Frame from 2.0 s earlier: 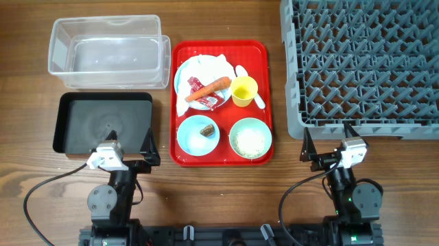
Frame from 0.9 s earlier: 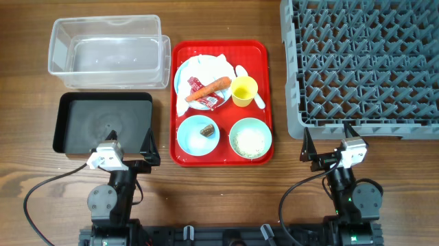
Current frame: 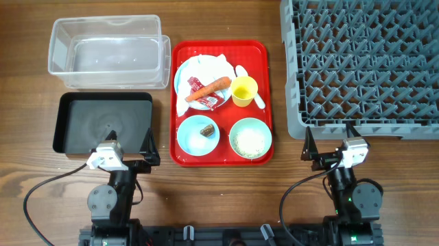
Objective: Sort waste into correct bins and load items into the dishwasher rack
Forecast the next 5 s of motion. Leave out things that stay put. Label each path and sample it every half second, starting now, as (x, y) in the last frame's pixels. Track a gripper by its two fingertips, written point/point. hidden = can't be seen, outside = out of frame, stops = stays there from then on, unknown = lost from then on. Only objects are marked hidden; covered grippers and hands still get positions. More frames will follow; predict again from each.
yellow cup: (244, 91) (244, 91) (244, 91) (244, 91) (244, 91) (244, 91) (244, 91) (243, 91) (243, 91) (243, 85) (237, 65)
robot's left gripper: (115, 131)/(149, 129) (104, 121)/(140, 122) (85, 108)/(127, 107) (85, 64)/(127, 54) (114, 81)/(149, 70) (153, 72)/(179, 67) (213, 65)/(241, 70) (221, 79)/(244, 83) (234, 90)/(237, 91) (235, 87)/(235, 87) (225, 59)/(225, 59)
robot's right gripper: (308, 127)/(346, 122) (335, 117)/(379, 118) (339, 111)/(391, 106) (318, 67)/(362, 56) (294, 68)/(328, 65) (281, 71)/(313, 69) (292, 60)/(325, 61) (309, 63)/(345, 65) (309, 65)/(342, 67) (309, 65)/(342, 68) (271, 54)/(287, 42)

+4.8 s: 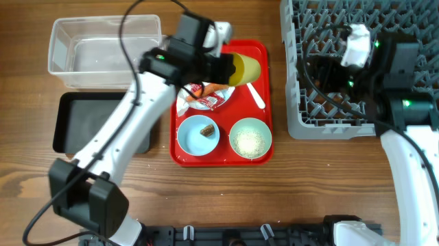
yellow cup: (244, 70) (228, 57) (231, 58) (250, 50) (300, 38) (310, 70) (315, 93) (314, 98) (314, 97) (314, 97) hidden
robot's left gripper: (233, 68)/(234, 69) (230, 58)/(230, 58) (232, 60)/(232, 60) (229, 58)/(236, 61) (227, 58)/(235, 60) (209, 62)/(225, 63) (201, 68)/(220, 68) (198, 69)/(221, 68) (164, 67)/(197, 67) (128, 72)/(162, 60) (128, 73)/(161, 60)
robot's right gripper: (292, 60)/(322, 60) (251, 67)/(251, 48) (237, 70)/(235, 56) (257, 58)/(256, 46) (302, 43)/(314, 46) (333, 73)/(356, 78) (312, 86)/(339, 90) (302, 58)/(338, 62) (243, 55)/(276, 48) (241, 85)/(255, 81) (247, 84)/(249, 84)

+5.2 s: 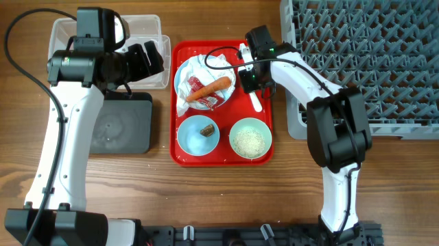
white plastic spoon: (250, 88) (267, 56) (309, 40) hidden hidden hidden hidden hidden hidden hidden hidden
orange carrot: (209, 89) (209, 89) (209, 89) (209, 89) (209, 89) (209, 89) (210, 88) (212, 86) (214, 80) (187, 88) (115, 115)
robot's left gripper: (128, 73)/(161, 60) (128, 73)/(161, 60) (128, 73)/(161, 60) (128, 73)/(161, 60) (128, 74)/(161, 61) (189, 70)/(217, 79) (201, 84)/(216, 92) (208, 88)/(213, 90) (214, 88)/(215, 88) (204, 66)/(207, 67) (107, 111)/(109, 109)
robot's right gripper: (248, 85)/(249, 85) (268, 51)/(270, 51) (307, 36)/(309, 36) (289, 39)/(317, 38) (239, 53)/(265, 47) (280, 40)/(309, 39) (287, 46)/(318, 45) (289, 48)/(320, 48) (288, 50)/(321, 49) stops

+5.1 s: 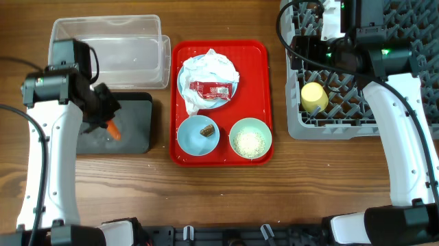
orange carrot: (105, 119) (115, 127) (120, 131) (120, 131) (120, 131) (120, 131) (120, 131) hidden hidden hidden (120, 131)
red wrapper: (211, 90) (211, 90) (211, 91) (212, 91) (211, 95) (210, 99) (211, 92) (206, 100) (200, 107) (196, 112) (196, 113)
large white napkin: (200, 85) (200, 85) (200, 85) (201, 85) (201, 86) (202, 77) (194, 59) (159, 63) (125, 67) (104, 68) (110, 66)
small crumpled white napkin: (222, 68) (222, 68) (222, 68) (222, 68) (222, 68) (222, 68) (223, 68) (223, 68) (223, 68) (221, 71) (215, 77)
robot's left gripper: (105, 118)/(107, 116) (115, 132)/(121, 126) (116, 101)/(136, 87) (181, 64)/(209, 67) (196, 78)/(215, 85) (206, 77)/(206, 77) (173, 25)/(173, 25) (99, 24)/(124, 16) (115, 36)/(147, 30) (185, 86)/(207, 98) (192, 102)/(203, 108)

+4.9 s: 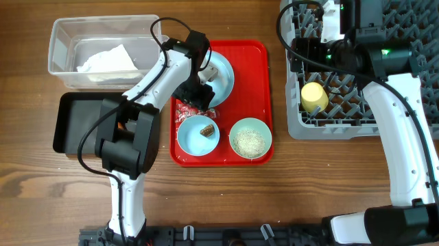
red wrapper: (196, 113) (194, 114) (194, 114) (194, 114) (194, 114) (194, 114) (194, 114) (195, 115) (199, 107) (183, 69) (108, 49)
small crumpled white napkin: (215, 77) (215, 82) (214, 81) hidden hidden hidden (136, 46) stops
robot's left gripper: (189, 101)/(206, 110) (196, 89)/(209, 95) (206, 72)/(210, 74) (186, 26)/(186, 26) (104, 39)/(136, 32) (137, 77)/(169, 72) (167, 100)/(195, 104) (177, 108)/(192, 110) (185, 109)/(185, 109) (176, 57)/(176, 57) (81, 54)/(111, 43)

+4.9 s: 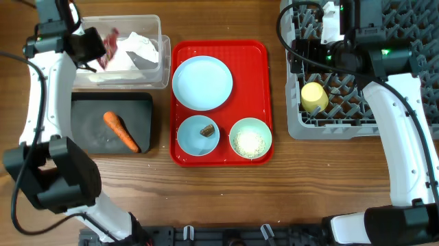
red wrapper: (108, 49) hidden hidden (112, 60) (112, 60) hidden hidden hidden (112, 60) stops
light blue bowl: (198, 135) (198, 135) (198, 135) (198, 135) (196, 132) (169, 119) (138, 106) (134, 104) (133, 102) (148, 94) (175, 92)
brown food scrap: (207, 131) (207, 131) (207, 131) hidden (189, 135) (162, 124) (132, 112) hidden hidden hidden (137, 120)
robot's left gripper: (89, 50)/(100, 46) (118, 65)/(149, 56) (197, 99)/(220, 106) (205, 142)/(224, 151) (209, 148)/(209, 149) (201, 117)/(201, 117) (139, 95)/(139, 95) (125, 99)/(125, 98) (123, 94)/(123, 94) (129, 93)/(129, 93) (196, 104)/(196, 104)

